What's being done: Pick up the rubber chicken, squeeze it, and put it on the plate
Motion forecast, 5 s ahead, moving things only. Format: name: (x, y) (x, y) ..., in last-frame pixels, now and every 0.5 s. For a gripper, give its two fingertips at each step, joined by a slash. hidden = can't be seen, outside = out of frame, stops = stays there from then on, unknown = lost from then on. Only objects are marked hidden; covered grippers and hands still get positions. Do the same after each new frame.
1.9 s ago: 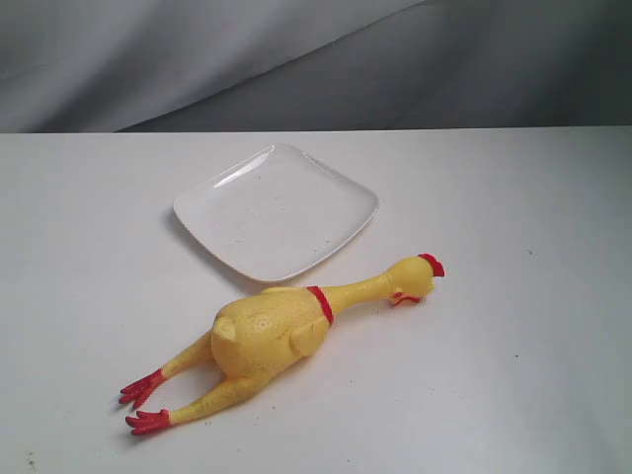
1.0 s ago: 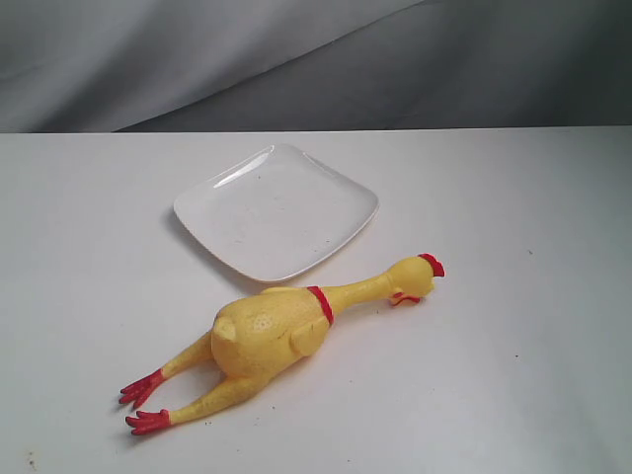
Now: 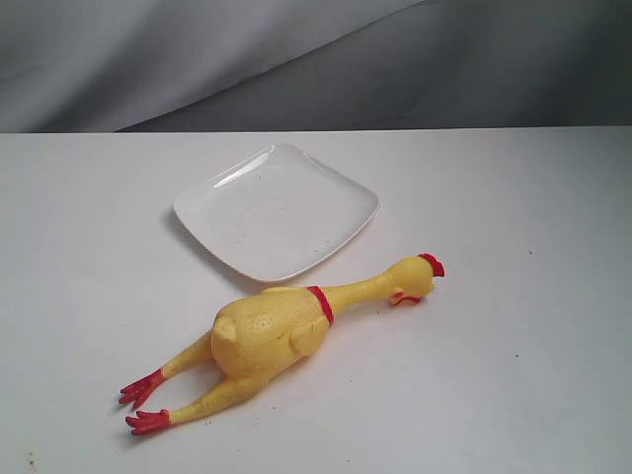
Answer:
yellow rubber chicken: (276, 334) (276, 334) (276, 334) (276, 334) (276, 329) (275, 311) (262, 251) (261, 221) (265, 222) (253, 209) (249, 206)
robot's left gripper: outside outside outside outside outside outside outside outside outside outside (79, 248)/(100, 294)
robot's right gripper: outside (554, 61)/(554, 61) (408, 233)/(409, 233) (363, 299)/(366, 253) (363, 311)/(364, 273) (360, 302)/(361, 285) (362, 246)/(363, 236) (395, 239)/(397, 228) (393, 240)/(395, 230) (380, 233)/(383, 223) (378, 232)/(381, 223)

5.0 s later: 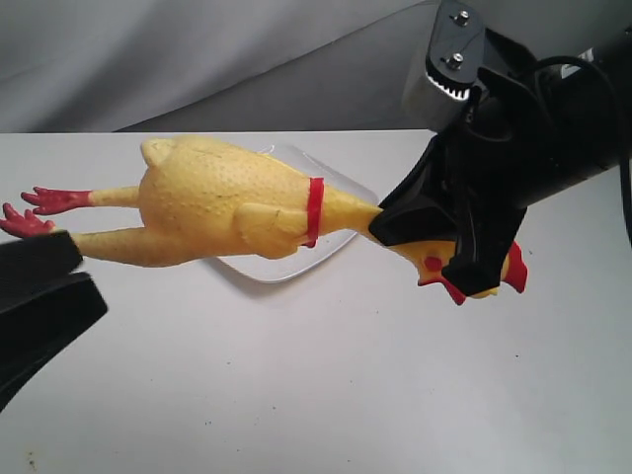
yellow rubber chicken: (249, 206) (249, 206) (239, 209) (235, 205) (236, 200) (242, 196) (240, 198) (241, 198) (240, 199) (251, 210) (242, 205)
robot's left gripper: (79, 248)/(100, 294) (209, 337)/(207, 306) (231, 248)/(218, 194) (230, 218)/(222, 173) (227, 213)/(227, 184) (227, 206)/(229, 152) (228, 208)/(234, 181) (232, 209)/(237, 169) (234, 213)/(240, 189) (234, 225)/(246, 178) (236, 217)/(244, 194)
robot's right gripper: (378, 232)/(381, 223) (378, 232)/(380, 223) (362, 244)/(365, 235) (352, 259)/(354, 250) (352, 258)/(355, 249) (352, 260)/(355, 250) (353, 264)/(356, 255) stops

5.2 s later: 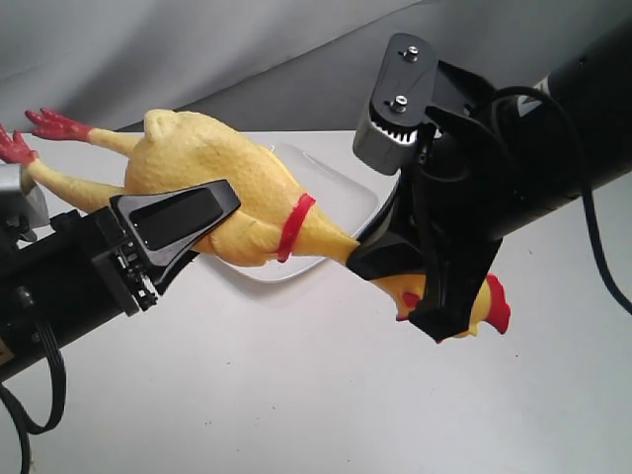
yellow rubber chicken: (239, 202) (242, 203) (235, 135) (278, 130) (276, 185) stops
robot's left gripper: (236, 215)/(243, 193) (242, 224)/(252, 185) (273, 350)/(252, 431) (166, 444)/outside (117, 386)/outside (82, 307)/(124, 425) (58, 279)/(97, 324) (76, 300)/(76, 300) stops
robot's right gripper: (356, 267)/(358, 258) (355, 260)/(358, 251) (329, 168)/(334, 161) (323, 156)/(327, 153) (324, 206)/(328, 202) (361, 195)/(381, 176) outside outside outside stops

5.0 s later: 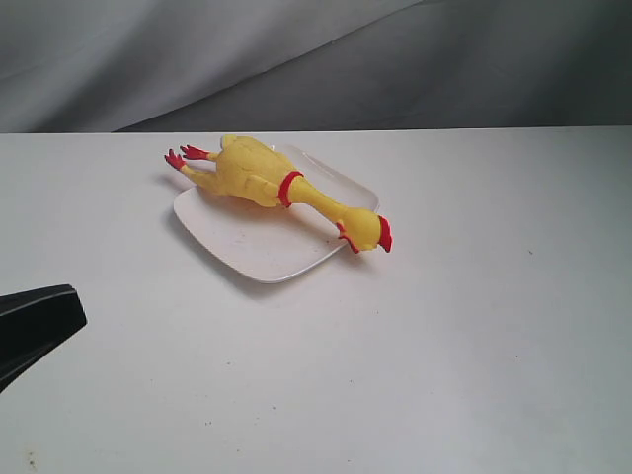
robot's left gripper: (76, 300)/(76, 300) (76, 300)/(76, 300) (76, 300)/(76, 300) (76, 300)/(76, 300) (28, 275)/(29, 276) outside outside outside outside outside outside

